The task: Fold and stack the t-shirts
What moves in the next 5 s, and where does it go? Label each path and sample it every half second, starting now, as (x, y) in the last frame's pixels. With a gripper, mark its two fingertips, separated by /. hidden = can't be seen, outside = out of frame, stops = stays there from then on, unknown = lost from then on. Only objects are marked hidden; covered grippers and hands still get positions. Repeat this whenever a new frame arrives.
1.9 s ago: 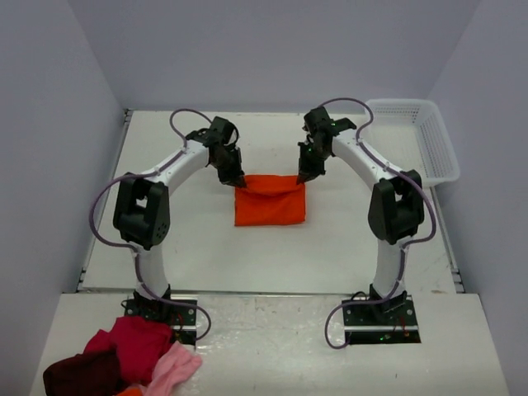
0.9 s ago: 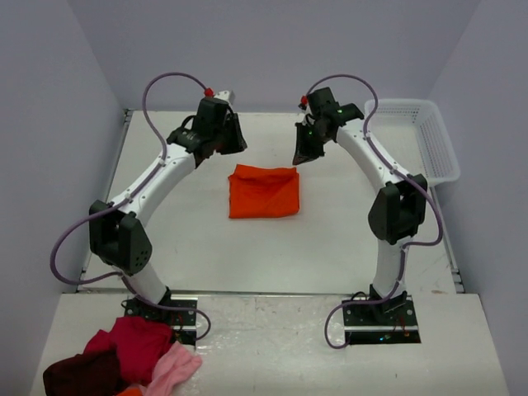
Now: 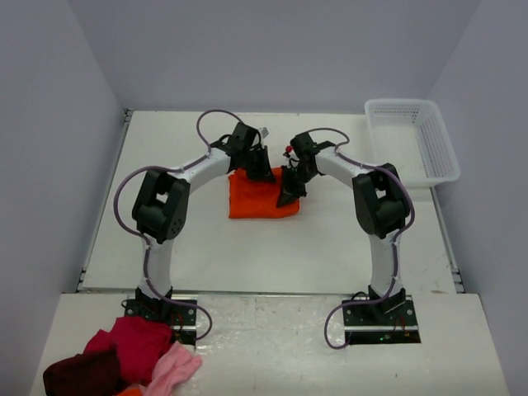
orange t-shirt: (264, 192) (262, 190) (261, 192) (260, 195) (260, 195) (261, 196) (259, 201) (256, 212) stops
robot's left gripper: (275, 181)/(275, 181) (267, 172)/(267, 172) (257, 162)/(257, 162) (247, 162)/(247, 162) (247, 174)/(247, 174) (242, 182)/(242, 182) (233, 186)/(233, 186) (227, 200)/(227, 200) (234, 193)/(234, 193) (251, 212)/(251, 212) (246, 222)/(246, 222)
robot's right gripper: (278, 206)/(278, 206) (282, 213)/(282, 213) (282, 212)/(282, 212) (269, 168)/(269, 168) (273, 181)/(273, 181) (277, 193)/(277, 193) (281, 203)/(281, 203) (278, 220)/(278, 220) (275, 202)/(275, 202) (270, 196)/(270, 196) (272, 195)/(272, 195)

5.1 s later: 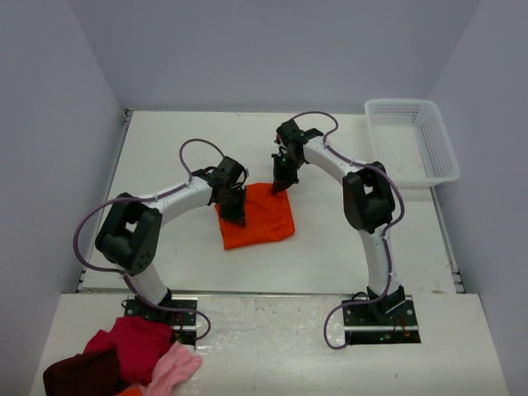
robot's left gripper: (245, 225)/(245, 225) (240, 235)/(240, 235) (241, 225)/(241, 225) (249, 201)/(249, 201) (236, 199)/(236, 199) (235, 199)/(235, 199) (233, 200)/(233, 200) (201, 200)/(221, 198) (211, 246)/(232, 235) (219, 227)/(236, 215) (218, 223)/(234, 213)
robot's right gripper: (273, 194)/(273, 194) (281, 188)/(281, 188) (286, 181)/(286, 181) (290, 210)/(290, 210) (279, 217)/(279, 217) (285, 233)/(285, 233) (292, 237)/(292, 237) (291, 217)/(300, 217) (306, 239)/(316, 238) (311, 243)/(321, 242) (312, 242)/(321, 242)

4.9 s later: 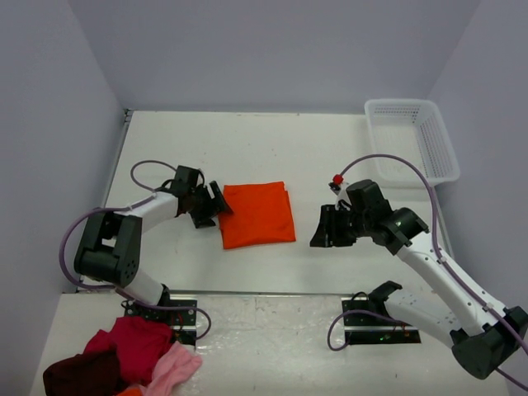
orange t-shirt: (256, 215) (266, 213) (271, 212) (265, 209) (247, 191) (226, 171) (196, 152) (180, 145) (168, 142) (161, 141) (160, 137)
robot's left gripper: (215, 223)/(232, 213) (232, 221)/(242, 213) (239, 219)/(241, 217) (239, 214)/(239, 214) (217, 171)/(217, 171) (198, 168)/(198, 168) (173, 143)/(173, 143) (155, 143)/(155, 143) (142, 142)/(142, 142) (133, 141)/(133, 141) (131, 137)/(131, 137)
robot's right gripper: (311, 243)/(321, 242) (314, 235)/(324, 235) (318, 232)/(328, 233) (319, 234)/(329, 234) (318, 235)/(327, 235) (316, 229)/(326, 229) (315, 231)/(324, 231) (316, 233)/(326, 233) (318, 230)/(328, 231) stops

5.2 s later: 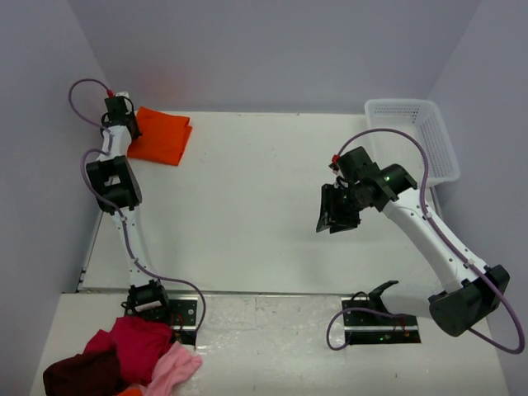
robot's left gripper: (133, 136)/(133, 136) (137, 131)/(137, 131) (135, 134)/(135, 134) (133, 138)/(133, 138) (121, 140)/(140, 134) (160, 106)/(160, 106) (172, 125)/(172, 125) (174, 130)/(174, 130) (173, 135)/(173, 135) (167, 132)/(167, 132) (162, 136)/(171, 134)
robot's right gripper: (318, 229)/(329, 230) (318, 233)/(329, 235) (313, 233)/(324, 234) (312, 234)/(323, 236) (312, 237)/(323, 239) (309, 235)/(320, 237) (310, 238)/(321, 239) (309, 237)/(320, 239) (310, 239)/(320, 241) stops

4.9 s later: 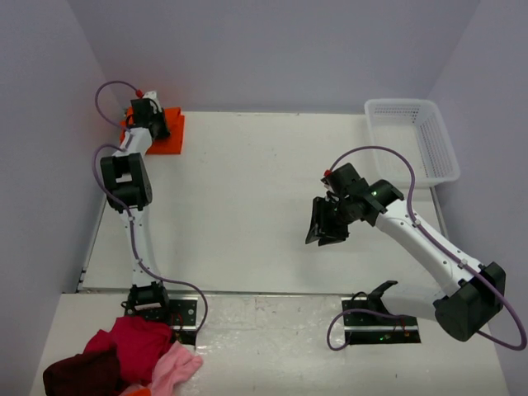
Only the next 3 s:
robot's left gripper: (164, 134)/(169, 133) (159, 127)/(179, 125) (176, 120)/(176, 120) (164, 151)/(164, 151) (163, 166)/(163, 166) (165, 163)/(165, 163) (168, 156)/(168, 156)

